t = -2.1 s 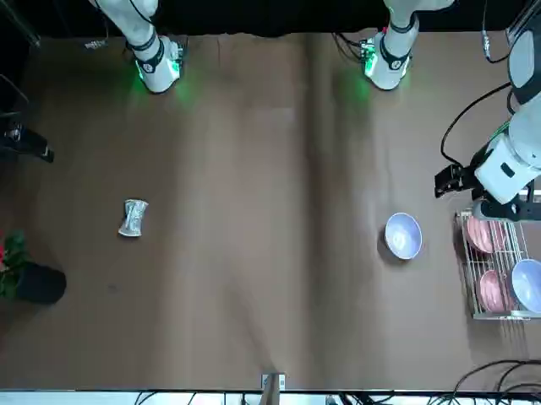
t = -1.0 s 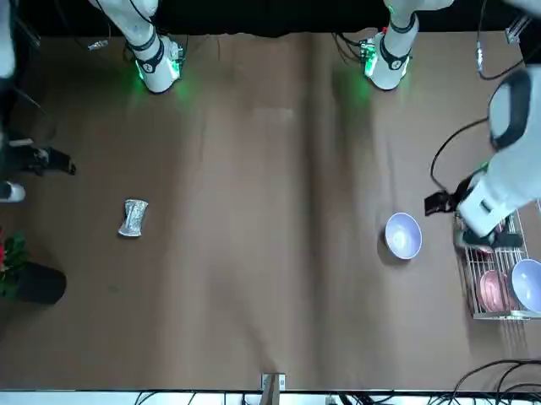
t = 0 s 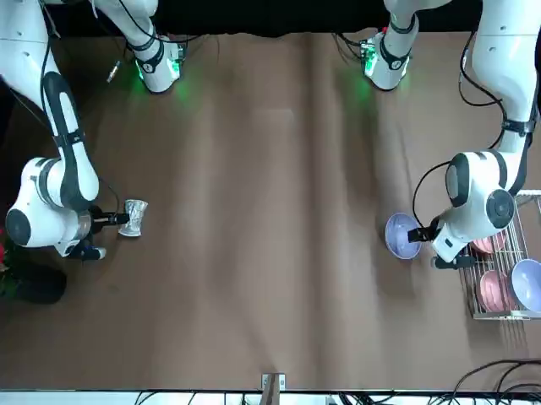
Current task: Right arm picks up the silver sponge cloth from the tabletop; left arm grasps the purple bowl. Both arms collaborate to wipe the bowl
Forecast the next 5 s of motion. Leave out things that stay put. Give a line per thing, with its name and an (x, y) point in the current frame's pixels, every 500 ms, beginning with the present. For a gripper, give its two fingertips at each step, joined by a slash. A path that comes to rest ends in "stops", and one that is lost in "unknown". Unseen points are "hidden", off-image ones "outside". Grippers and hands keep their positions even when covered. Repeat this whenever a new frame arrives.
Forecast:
silver sponge cloth: (133, 218) (133, 218) (133, 218) (133, 216) (134, 213) (141, 204) (167, 189) (199, 192) (236, 209) (253, 218) (258, 216)
purple bowl: (403, 235) (403, 235) (403, 238) (394, 239) (341, 224) (280, 209) (263, 220) (262, 224) stops
left gripper: (128, 217)/(128, 221) (134, 220)/(132, 223) (137, 217)/(135, 221) (136, 216)/(135, 221) (134, 213)/(134, 218) (143, 206)/(142, 211) (169, 191)/(168, 196) (200, 192)/(199, 196) (237, 207)/(236, 211) (253, 216)/(252, 221) (260, 214)/(259, 218)
right gripper: (408, 233)/(410, 241) (411, 231)/(413, 240) (415, 231)/(416, 237) (406, 231)/(407, 237) (353, 216)/(355, 221) (287, 200)/(290, 205) (267, 209)/(271, 213) (265, 212)/(270, 215) stops

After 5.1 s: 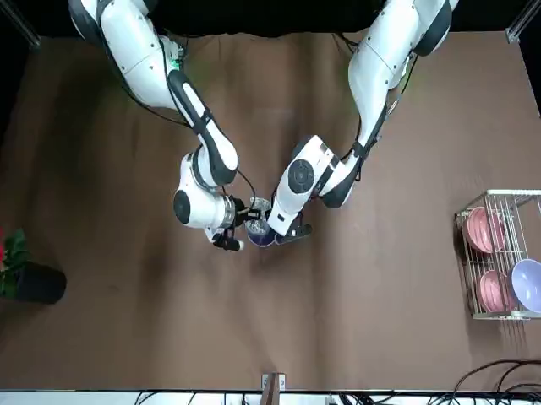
silver sponge cloth: (259, 216) (259, 223) (259, 228) (257, 226) (257, 216) (252, 220) (243, 220) (190, 219) (131, 229) stops
purple bowl: (263, 224) (263, 225) (263, 226) (262, 225) (260, 222) (260, 223) (260, 224) (266, 232) (308, 234) (368, 235) (394, 230)
left gripper: (260, 213)/(260, 218) (261, 220)/(260, 225) (260, 225)/(258, 230) (256, 224)/(255, 229) (258, 212)/(257, 216) (254, 216)/(253, 220) (248, 219)/(247, 223) (189, 222)/(188, 227) (131, 229)/(130, 234) (128, 231)/(126, 236) (106, 227)/(103, 233)
right gripper: (266, 213)/(270, 217) (266, 214)/(270, 217) (266, 214)/(270, 218) (265, 214)/(269, 217) (264, 211)/(268, 215) (263, 212)/(267, 215) (263, 213)/(267, 216) (270, 221)/(273, 225) (315, 225)/(318, 230) (378, 230)/(380, 236) (405, 225)/(407, 231)

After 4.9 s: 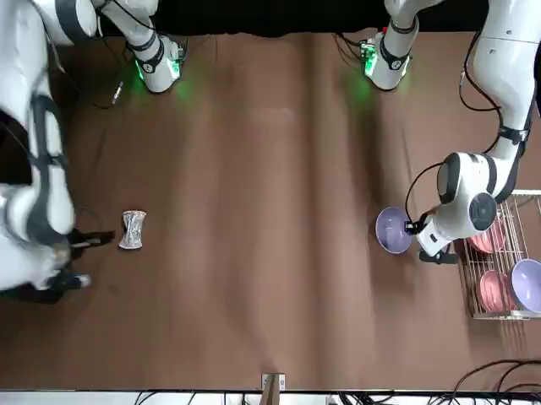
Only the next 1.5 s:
left gripper: (114, 235)/(111, 240) (51, 175)/(50, 182) (42, 154)/(41, 161) (43, 138)/(41, 144)
right gripper: (405, 224)/(407, 230) (404, 228)/(406, 235) (423, 220)/(424, 232) (442, 189)/(443, 205)

